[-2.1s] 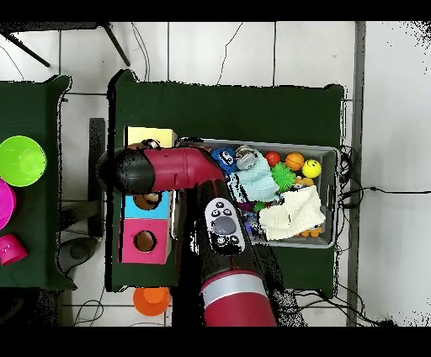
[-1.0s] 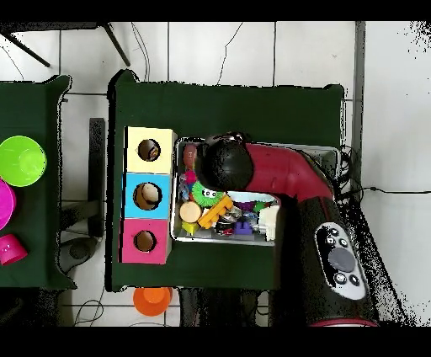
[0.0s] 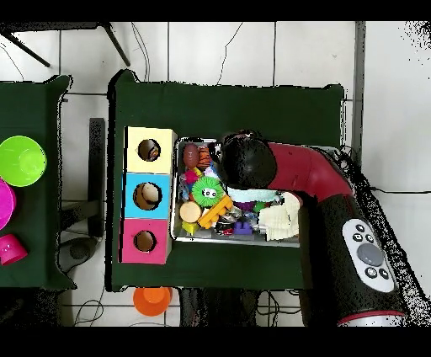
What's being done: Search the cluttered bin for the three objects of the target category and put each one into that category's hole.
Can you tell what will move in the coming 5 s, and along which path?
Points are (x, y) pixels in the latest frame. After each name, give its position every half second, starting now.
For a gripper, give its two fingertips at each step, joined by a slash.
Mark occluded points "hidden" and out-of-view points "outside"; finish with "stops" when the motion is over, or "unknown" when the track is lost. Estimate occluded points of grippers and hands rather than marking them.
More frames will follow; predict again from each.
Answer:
gripper: (230, 139)/(230, 139) (218, 134)/(225, 130) (217, 139)/(230, 131) (219, 132)/(232, 125) (212, 131)/(224, 122) (198, 141)/(210, 132) (202, 148)/(213, 139) (212, 155)/(222, 146) (222, 158)/(232, 149) (222, 161)/(231, 152) (219, 165)/(229, 156)

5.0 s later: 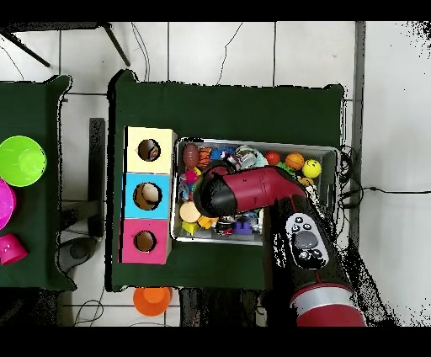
blue spiky ball: (224, 160) (224, 160) (224, 160) (225, 161) (224, 162) (224, 161) (228, 170) hidden (224, 220) (222, 215) (222, 214)
long orange toy brick: (215, 212) (215, 212) (215, 212) (215, 212) (215, 212) (215, 212) (215, 213) (210, 220) (212, 229) stops
crushed silver can: (246, 158) (246, 158) (248, 158) (249, 158) (249, 158) (247, 158) (247, 158) (238, 158) stops
gripper: (219, 165)/(228, 156) (222, 163)/(231, 154) (225, 163)/(234, 155) (226, 163)/(227, 162) (223, 161)/(223, 161) (226, 162)/(226, 162) (233, 179)/(233, 179) (232, 207)/(232, 207) (225, 214)/(227, 212) (215, 214)/(225, 205) (218, 204)/(228, 196)

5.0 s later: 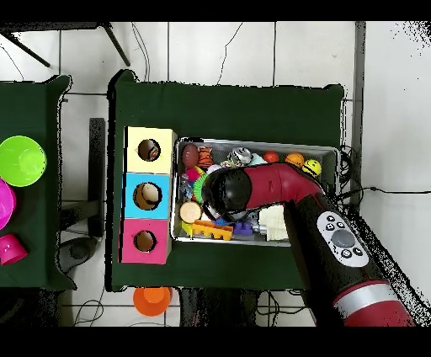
gripper: (216, 210)/(226, 201) (220, 187)/(231, 178) (223, 163)/(234, 154) (216, 161)/(226, 152) (209, 163)/(219, 154) (216, 156)/(226, 147) (217, 155)/(227, 146) (216, 160)/(225, 152) (217, 159)/(226, 151) (223, 159)/(231, 151) (231, 163)/(239, 155)

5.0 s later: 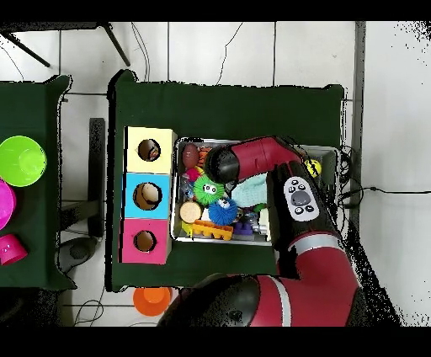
gripper: (229, 162)/(238, 153) (237, 167)/(237, 167) (239, 169)/(239, 169) (243, 169)/(243, 169) (253, 167)/(253, 167) (242, 162)/(242, 162) (223, 167)/(223, 167) (228, 168)/(228, 168) (237, 172)/(237, 172) (239, 173)/(239, 173) (238, 168)/(238, 168)

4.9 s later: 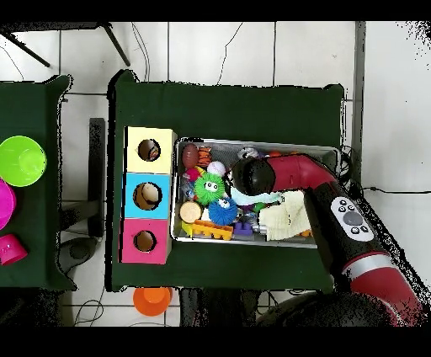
gripper: (238, 168)/(238, 168) (242, 167)/(242, 167) (250, 154)/(250, 154) (266, 145)/(266, 145) (277, 149)/(277, 149) (275, 148)/(275, 148) (267, 151)/(267, 151) (266, 153)/(266, 153) (253, 153)/(258, 150) (242, 158)/(253, 150) (236, 158)/(246, 150)

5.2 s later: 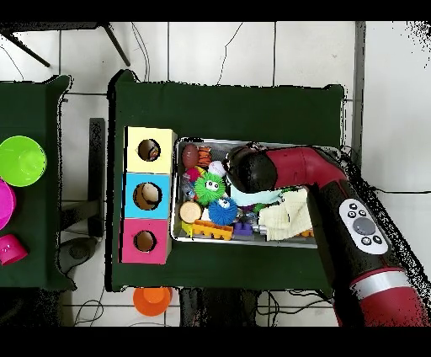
gripper: (234, 158)/(244, 150) (230, 154)/(240, 145) (227, 155)/(236, 146) (228, 158)/(237, 148) (235, 157)/(244, 147) (232, 161)/(241, 152) (232, 164)/(240, 155) (236, 162)/(245, 153) (236, 168)/(244, 160) (237, 168)/(244, 162) (239, 166)/(239, 166)

